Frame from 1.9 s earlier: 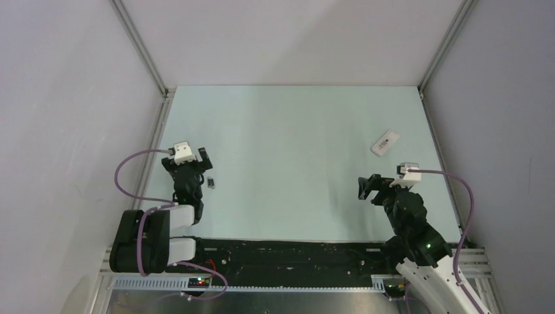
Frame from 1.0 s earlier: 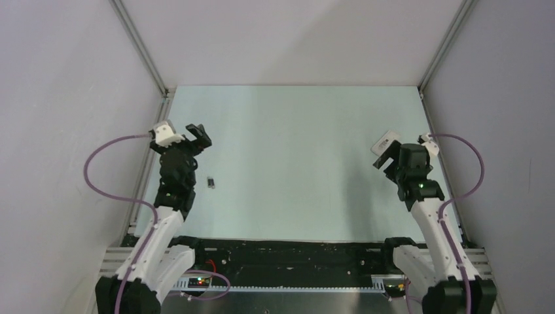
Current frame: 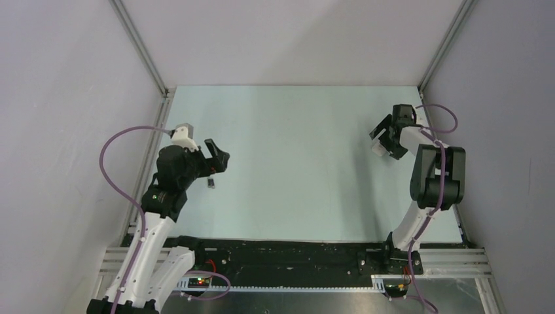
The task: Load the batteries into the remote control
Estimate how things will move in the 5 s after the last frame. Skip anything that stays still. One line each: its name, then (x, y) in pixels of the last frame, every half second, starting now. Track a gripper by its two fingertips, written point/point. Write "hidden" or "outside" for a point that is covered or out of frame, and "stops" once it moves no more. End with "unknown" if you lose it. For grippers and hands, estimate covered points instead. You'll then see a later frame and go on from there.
white remote control: (385, 142) (383, 141) (380, 142) (369, 143) (331, 159) (295, 195) (288, 202) (282, 204) (278, 204) stops
white battery cover: (382, 146) (380, 145) (379, 145) hidden hidden (300, 200) (292, 208) (286, 210) (283, 210) stops
robot's left gripper: (204, 158)/(227, 154) (202, 162)/(225, 158) (204, 163)/(226, 159) (204, 164)/(225, 158) (202, 166)/(222, 158) (241, 192)/(253, 189) (257, 204)/(269, 197) (261, 198)/(273, 191) (263, 196)/(272, 190) (264, 194)/(272, 189) (267, 193)/(271, 191)
robot's right gripper: (374, 138)/(390, 153) (368, 137)/(386, 150) (371, 141)/(385, 150) (371, 147)/(382, 154) (326, 156)/(339, 157) (297, 221)/(307, 214) (289, 221)/(300, 215) (283, 220)/(294, 213) (279, 219)/(289, 212) stops

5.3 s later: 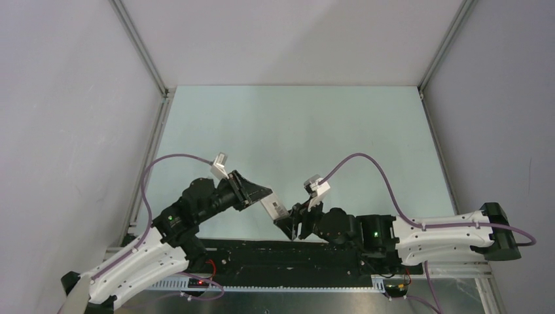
white remote control: (274, 206) (275, 202) (276, 196) (276, 194) (275, 193) (274, 192) (283, 185) (292, 179) (285, 183) (283, 184) (281, 192)
white battery cover: (278, 212) (279, 209) (281, 203) (281, 201) (280, 200) (279, 199) (288, 193) (297, 186) hidden hidden hidden
robot's left gripper: (268, 192)/(270, 190) (268, 186)/(269, 185) (267, 178)/(267, 177) (267, 176)/(266, 175) (267, 174)/(266, 174) (266, 173)/(266, 173) (269, 177)/(266, 172) (266, 182)/(269, 173) (266, 188)/(273, 177) stops
robot's right gripper: (276, 219)/(286, 212) (279, 211)/(294, 204) (288, 210)/(299, 205) (285, 206)/(290, 201) (281, 204)/(284, 200) (280, 203)/(281, 201) (287, 201)/(288, 199) (296, 190)/(302, 186) (288, 195)/(292, 190) (289, 193)/(292, 189) (286, 202)/(287, 199)

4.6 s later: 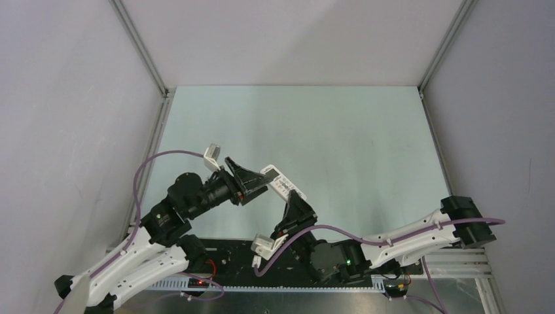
white remote control: (284, 185) (281, 193) (281, 194) (280, 196) (278, 198) (276, 200) (279, 200) (280, 200) (278, 199) (282, 195) (272, 196)
robot's left gripper: (267, 186)/(272, 178) (269, 184)/(272, 180) (269, 185)/(272, 181) (271, 185)/(273, 183) (268, 184)/(269, 182) (267, 185)/(269, 183) (270, 186)/(272, 184) (270, 187)/(271, 184) (269, 190)/(271, 186) (259, 186)/(265, 177) (248, 175)/(252, 172)
robot's right gripper: (289, 195)/(290, 191) (287, 203)/(288, 199) (287, 203)/(288, 200) (286, 206)/(287, 202) (276, 216)/(280, 204) (261, 237)/(276, 214) (263, 240)/(274, 216) (276, 213)/(278, 204) (278, 211)/(280, 205) (287, 194)/(292, 189) (273, 201)/(276, 199)

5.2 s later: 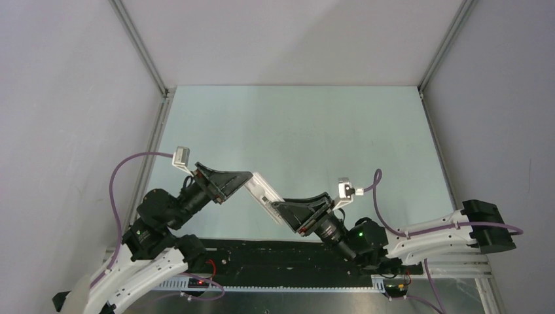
white remote control: (266, 198) (270, 189) (267, 189) (265, 190) (264, 190) (269, 193) (273, 202) (277, 210) (278, 215) stops
white battery cover: (271, 206) (274, 198) (271, 198) (270, 198) (270, 198) (275, 202) (278, 211) (281, 220) (282, 224) stops
robot's left gripper: (248, 174)/(252, 172) (256, 175)/(257, 176) (263, 177)/(263, 178) (263, 177)/(263, 179) (263, 178)/(263, 178) (266, 180)/(266, 181) (273, 192)/(274, 193) (276, 199)/(277, 199) (277, 203)/(278, 203) stops
robot's right gripper: (274, 201)/(276, 198) (276, 192)/(277, 191) (274, 192)/(274, 191) (272, 192)/(273, 191) (272, 193)/(272, 192) (292, 197)/(300, 183) (298, 212)/(311, 190) (299, 229)/(304, 201) (293, 238)/(291, 218) (287, 240)/(284, 223) (285, 238)/(281, 223)

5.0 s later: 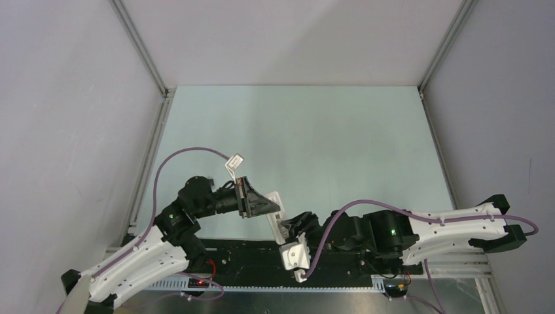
white remote control: (277, 218) (277, 218) (277, 218) (277, 217) (279, 217) (281, 217) (284, 216) (285, 213) (284, 208) stops
white battery cover: (282, 226) (282, 226) (282, 226) (282, 226) (283, 226) (285, 225) (288, 224) (289, 221) (289, 217) stops
robot's left gripper: (278, 206)/(279, 207) (278, 207)/(279, 207) (278, 207)/(279, 207) (278, 206)/(279, 206) (279, 207)/(281, 207) (281, 207)/(282, 207) (285, 207)/(286, 207) (285, 206)/(286, 205) (281, 194)/(283, 193) stops
robot's right gripper: (285, 239)/(281, 223) (284, 238)/(280, 224) (283, 235)/(280, 222) (284, 234)/(280, 221) (285, 233)/(282, 220) (287, 235)/(283, 222) (291, 234)/(287, 220) (290, 232)/(289, 214) (290, 209)/(299, 202) (279, 218)/(297, 208) (281, 219)/(295, 211)

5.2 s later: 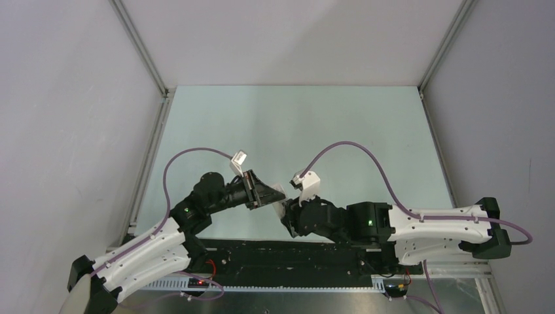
white remote control: (283, 206) (283, 208) (283, 208) (278, 209) (273, 212) (273, 212) (269, 205) (256, 187) (248, 191) (245, 195) (245, 196)
white battery cover: (287, 214) (288, 214) (292, 212) (302, 210) hidden hidden (330, 209) (330, 209) (330, 209) hidden hidden
robot's left gripper: (282, 196)/(284, 195) (282, 197)/(284, 196) (282, 198)/(284, 197) (275, 200)/(277, 199) (271, 202)/(273, 201) (271, 203)/(273, 202) (269, 201)/(271, 200) (256, 173)/(256, 173) (246, 177)/(246, 178) (245, 181)/(244, 182) (244, 183)/(243, 184)
robot's right gripper: (282, 219)/(294, 212) (287, 218)/(292, 214) (287, 223)/(293, 219) (309, 210)/(315, 208) (337, 207)/(343, 207) (327, 208)/(334, 207) (323, 199)/(336, 198) (288, 188)/(300, 186) (216, 171)/(226, 169) (206, 179)/(218, 177) (206, 183)/(219, 181)

